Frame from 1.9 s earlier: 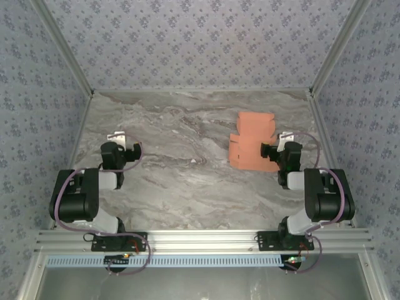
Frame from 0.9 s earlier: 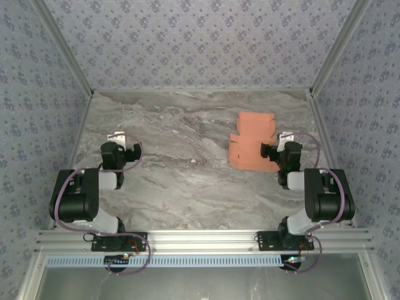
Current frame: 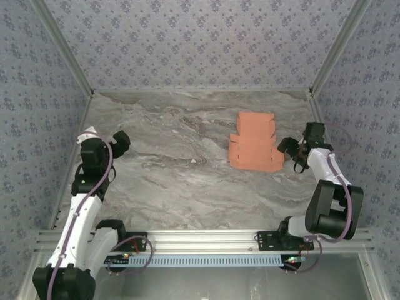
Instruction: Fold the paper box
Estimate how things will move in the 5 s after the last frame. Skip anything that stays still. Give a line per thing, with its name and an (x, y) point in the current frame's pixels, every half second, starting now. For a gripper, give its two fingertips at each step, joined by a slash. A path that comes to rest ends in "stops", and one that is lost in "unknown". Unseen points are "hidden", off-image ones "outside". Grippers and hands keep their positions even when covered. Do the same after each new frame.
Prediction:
orange paper box: (256, 143) (256, 143) (237, 151) (219, 159) (208, 164) (208, 164) (209, 164) (208, 160) (211, 161) (217, 169) (221, 174)
robot's left gripper: (102, 146)/(121, 134) (118, 151)/(136, 139) (120, 139)/(139, 129) (131, 142)/(149, 133) (160, 153)/(177, 147) (175, 152)/(192, 147) (176, 160)/(192, 155) (172, 155)/(190, 151) (175, 136)/(191, 147) (188, 141)/(200, 154) (196, 151)/(200, 155)
robot's right gripper: (282, 148)/(298, 159) (275, 155)/(284, 158) (257, 151)/(257, 150) (230, 147)/(236, 139) (241, 159)/(251, 161) (232, 169)/(240, 175) (228, 167)/(233, 172) (226, 152)/(226, 153) (224, 146)/(224, 146) (222, 153)/(222, 152) (222, 155)/(223, 154)

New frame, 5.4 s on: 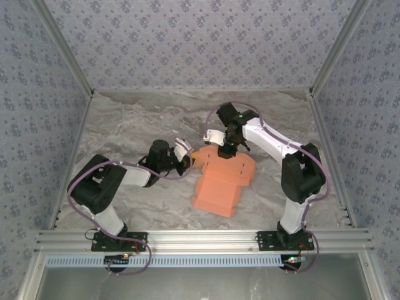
orange paper box: (223, 179) (220, 175) (220, 170) (220, 165) (219, 166) (221, 165) (223, 159) (223, 160) (223, 158) (223, 156) (224, 154)
robot's left gripper: (196, 157)/(196, 157) (193, 155)/(193, 155) (187, 153)/(187, 153) (187, 153)/(187, 153) (185, 154)/(185, 154) (181, 148)/(193, 155) (176, 139)/(189, 146) (186, 143)/(196, 151) (182, 146)/(193, 153) (178, 161)/(188, 170) (193, 155)/(200, 163)
robot's right gripper: (222, 155)/(223, 151) (221, 155)/(222, 150) (223, 123)/(236, 126) (214, 138)/(220, 152) (212, 137)/(214, 144) (212, 137)/(212, 138) (211, 135)/(211, 135) (208, 138)/(210, 141) stops

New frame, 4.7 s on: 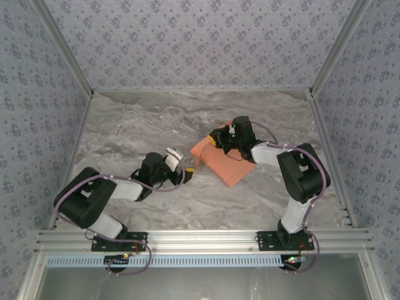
orange paper box: (223, 155) (226, 154) (228, 154) (230, 156) (234, 167) (236, 178) (231, 167) (230, 163) (231, 162) stops
robot's left gripper: (183, 160)/(193, 169) (197, 155)/(203, 161) (198, 153)/(206, 160) (194, 149)/(206, 159) (193, 149)/(207, 164) (193, 154)/(206, 166) (191, 155)/(205, 165) (193, 153)/(202, 160) (199, 151)/(206, 157) (204, 153)/(208, 156) (205, 151)/(212, 156)
robot's right gripper: (208, 136)/(209, 138) (208, 137)/(209, 139) (210, 139)/(210, 140) (210, 140)/(210, 142) (209, 145)/(210, 147) (213, 151)/(214, 153) (213, 144)/(213, 144) (211, 139)/(211, 139) (212, 139)/(212, 139) (215, 140)/(215, 141) (217, 143)/(217, 144)

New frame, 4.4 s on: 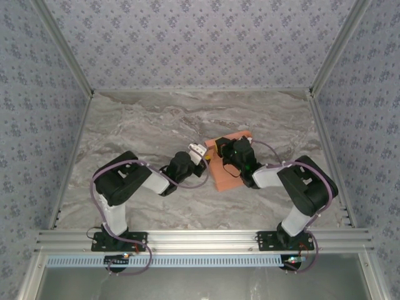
orange paper box: (232, 161) (233, 161) (235, 162) (235, 163) (233, 165) (232, 167) (228, 170) (225, 174) (221, 177) (217, 176) (213, 176)
robot's left gripper: (204, 153)/(208, 156) (205, 151)/(212, 156) (206, 148)/(215, 154) (207, 148)/(217, 155) (208, 143)/(218, 150) (210, 145)/(214, 147) (206, 144)/(210, 146) (209, 148)/(211, 151) (207, 151)/(211, 155) (201, 156)/(205, 161) (194, 153)/(199, 158)
robot's right gripper: (215, 140)/(215, 141) (217, 142)/(217, 143) (219, 144)/(219, 146) (223, 142)/(223, 142) (220, 142)/(220, 143) (219, 144)/(219, 146) (230, 145)/(232, 154) (235, 131)/(247, 133) (216, 151)/(224, 149) (209, 155)/(216, 153) (208, 151)/(214, 150)

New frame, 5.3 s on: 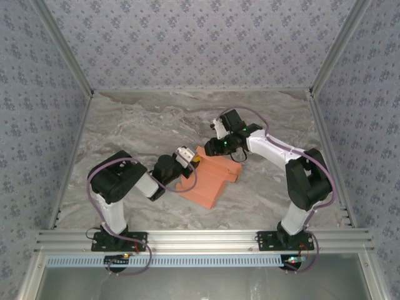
orange paper box: (210, 176) (208, 177) (205, 179) (205, 181) (203, 180) (201, 179) (200, 179) (197, 179) (195, 181) stops
robot's left gripper: (195, 153)/(199, 157) (198, 152)/(199, 153) (202, 155)/(203, 156) (204, 155)/(205, 157) (202, 157)/(203, 157) (199, 154)/(203, 158) (192, 153)/(202, 164) (185, 147)/(196, 158) (178, 145)/(189, 155) (148, 137)/(162, 138) (141, 153)/(155, 150)
robot's right gripper: (206, 152)/(213, 152) (205, 156)/(213, 155) (212, 156)/(219, 157) (213, 156)/(220, 158) (207, 159)/(213, 160) (205, 159)/(210, 161) (207, 157)/(213, 158) (205, 156)/(214, 156) (200, 156)/(211, 156) (189, 150)/(204, 147) (187, 157)/(200, 152)

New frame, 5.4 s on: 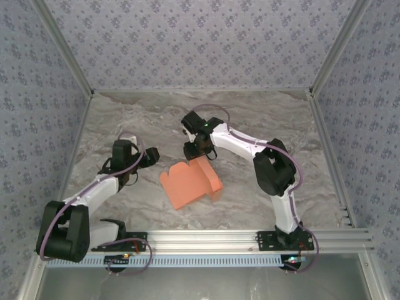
orange paper box: (192, 182) (202, 159) (202, 160) (199, 164) (196, 168) (196, 171) (203, 171) (210, 170) (214, 170) stops
robot's left gripper: (142, 157)/(156, 152) (149, 152)/(161, 147) (171, 160)/(180, 156) (178, 156)/(181, 155) (179, 157)/(179, 157) (178, 161)/(180, 161) (166, 156)/(176, 153) (161, 150)/(172, 147) (187, 146)/(198, 153) (200, 149)/(205, 154) (206, 147)/(207, 147)
robot's right gripper: (190, 156)/(199, 153) (211, 134)/(218, 135) (214, 140)/(220, 142) (207, 144)/(214, 146) (200, 146)/(209, 145) (197, 152)/(205, 149) (205, 150)/(212, 145) (200, 152)/(208, 141) (243, 146)/(256, 143) (248, 150)/(260, 150) (243, 156)/(255, 156)

